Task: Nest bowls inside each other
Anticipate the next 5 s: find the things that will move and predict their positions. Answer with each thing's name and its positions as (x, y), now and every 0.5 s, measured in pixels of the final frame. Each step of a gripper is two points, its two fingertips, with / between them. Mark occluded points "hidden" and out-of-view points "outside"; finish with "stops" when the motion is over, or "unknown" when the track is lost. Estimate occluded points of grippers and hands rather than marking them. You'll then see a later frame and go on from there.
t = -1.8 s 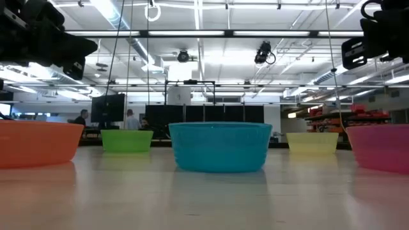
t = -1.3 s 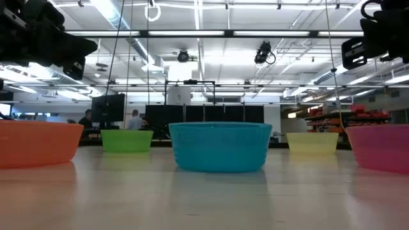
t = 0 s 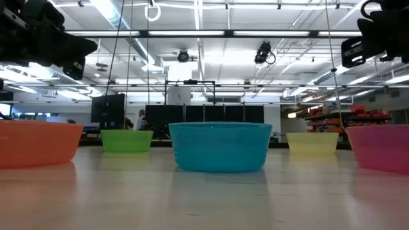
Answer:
yellow bowl: (313, 142) (313, 142) (313, 142) (313, 142) (313, 142) (313, 142) (313, 142) (309, 142) (306, 141) (321, 127) (349, 104)
robot's left gripper: (96, 48)/(95, 47) (96, 45)/(95, 44) (97, 27)/(95, 26) (102, 33)/(100, 31) (104, 39)/(103, 37) (106, 54)/(104, 52) stops
robot's right gripper: (369, 17)/(357, 24) (349, 0)/(341, 6) (320, 46)/(319, 51) (321, 57)/(324, 60) (308, 90)/(314, 91) (315, 117)/(322, 118) (317, 137)/(323, 136) (315, 146)/(320, 145) (317, 144)/(317, 144) (313, 126)/(313, 126) (345, 101)/(345, 101)

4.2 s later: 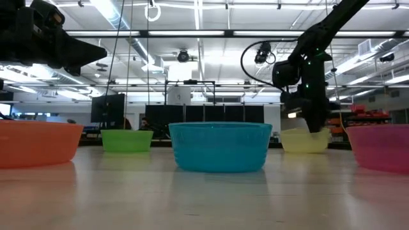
yellow bowl: (305, 141) (332, 118) (360, 95) (380, 91) (388, 113) (396, 135) (398, 140) (394, 140) (370, 141) (307, 87) (264, 64)
pink bowl: (401, 148) (401, 148) (401, 148) (400, 148) (399, 148) (398, 148) (399, 148) (395, 147) (370, 147) (305, 93) (262, 71)
robot's right gripper: (316, 138)/(316, 138) (322, 117)/(322, 117) (367, 94)/(367, 94) outside outside outside outside outside (379, 150)/(379, 150) (304, 106)/(304, 106) (269, 86)/(269, 86)

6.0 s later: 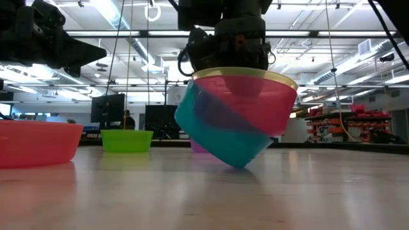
yellow bowl: (244, 98) (225, 79) (217, 85) (217, 102) (216, 119) (215, 131) stops
pink bowl: (243, 105) (224, 86) (216, 92) (216, 108) (216, 126) (215, 138) stops
teal bowl: (222, 127) (214, 146) stops
robot's left gripper: (105, 55)/(105, 54) (105, 55)/(105, 55) (105, 55)/(105, 55) (105, 55)/(105, 54) (106, 57)/(105, 56) (108, 60)/(107, 59) (109, 74)/(110, 73) (102, 74)/(104, 73) (111, 86)/(113, 84) (114, 117)/(119, 115) (131, 122)/(134, 120)
robot's right gripper: (247, 121)/(247, 121) (228, 103)/(228, 103) (221, 105)/(221, 105) (222, 122)/(223, 122) (227, 124)/(228, 126) (234, 118)/(236, 121) (228, 106)/(228, 106) (224, 97)/(225, 98) (241, 87)/(241, 89) (260, 95)/(261, 97) (264, 101)/(264, 102)

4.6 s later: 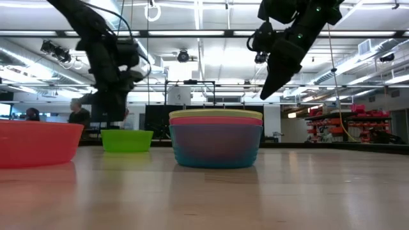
green bowl: (127, 141) (127, 141) (127, 141) (127, 141) (125, 140) (123, 140) (140, 120) (162, 88) (173, 64) (171, 56) (166, 59)
robot's left gripper: (118, 121)/(123, 118) (129, 122)/(132, 121) (110, 131)/(114, 130) (105, 144)/(109, 143) (110, 145)/(110, 145) (109, 145)/(109, 145) (124, 127)/(124, 127) (152, 98)/(152, 98) (164, 83)/(164, 83) (160, 80)/(160, 79) (156, 81)/(156, 81)
robot's right gripper: (262, 98)/(262, 99) (263, 100)/(263, 101) (263, 100)/(263, 101) (263, 100)/(263, 101) (263, 100)/(263, 101) (263, 100)/(263, 101) (263, 100)/(263, 101) (280, 123)/(280, 123) (272, 122)/(272, 123) (286, 97)/(285, 97) (251, 142)/(250, 142)

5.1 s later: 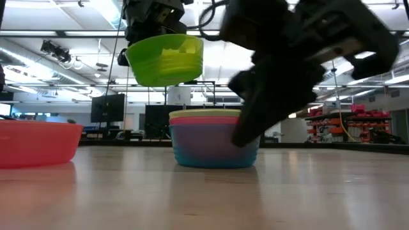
yellow bowl: (216, 132) (201, 134) (197, 134) (197, 134) (197, 134) (196, 134) (198, 134) (199, 134) stops
pink bowl: (216, 139) (201, 139) (197, 139) (197, 139) (197, 139) (196, 139) (198, 139) (199, 139) stops
teal bowl: (216, 146) (200, 144) (197, 144) (197, 144) (197, 144) (196, 144) (198, 144) (199, 144) stops
green bowl: (165, 60) (162, 65) (171, 79) (185, 97) (198, 101) (196, 114) (198, 116) (200, 122) (201, 128) stops
robot's left gripper: (154, 82)/(154, 81) (150, 84)/(150, 83) (156, 102)/(157, 102) (175, 104)/(175, 104) (180, 118)/(180, 118) (180, 128)/(180, 128) (180, 129)/(185, 125) (178, 127)/(185, 123) (192, 109)/(199, 103) (161, 112)/(165, 111) (157, 113)/(159, 112)
robot's right gripper: (237, 141)/(237, 141) (210, 147)/(210, 147) (245, 109)/(245, 109) (257, 97)/(257, 97) (269, 82)/(269, 82) (274, 56)/(274, 56) (272, 66)/(272, 66) (272, 66)/(271, 66) (272, 66)/(272, 66) (267, 62)/(267, 62) (261, 66)/(261, 66)

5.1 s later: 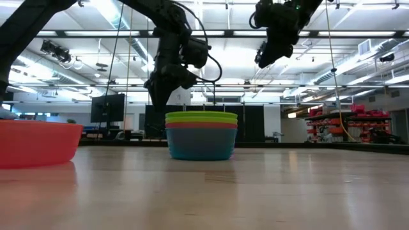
purple bowl: (213, 142) (213, 142) (213, 142) (213, 142) (213, 142) (213, 142) (213, 142) (213, 142) hidden hidden (223, 134)
robot's left gripper: (156, 113)/(159, 113) (146, 121)/(149, 121) (116, 124)/(119, 124) (106, 110)/(108, 109) (104, 105)/(105, 103) (104, 104)/(105, 102) stops
robot's right gripper: (260, 66)/(260, 67) (251, 85)/(251, 87) (230, 103)/(231, 105) (229, 118)/(230, 119) (227, 124)/(228, 125) (226, 129)/(227, 130) (225, 129)/(226, 130) (226, 130)/(227, 131) (230, 139)/(232, 139) (230, 138)/(231, 139) (229, 135)/(230, 135)

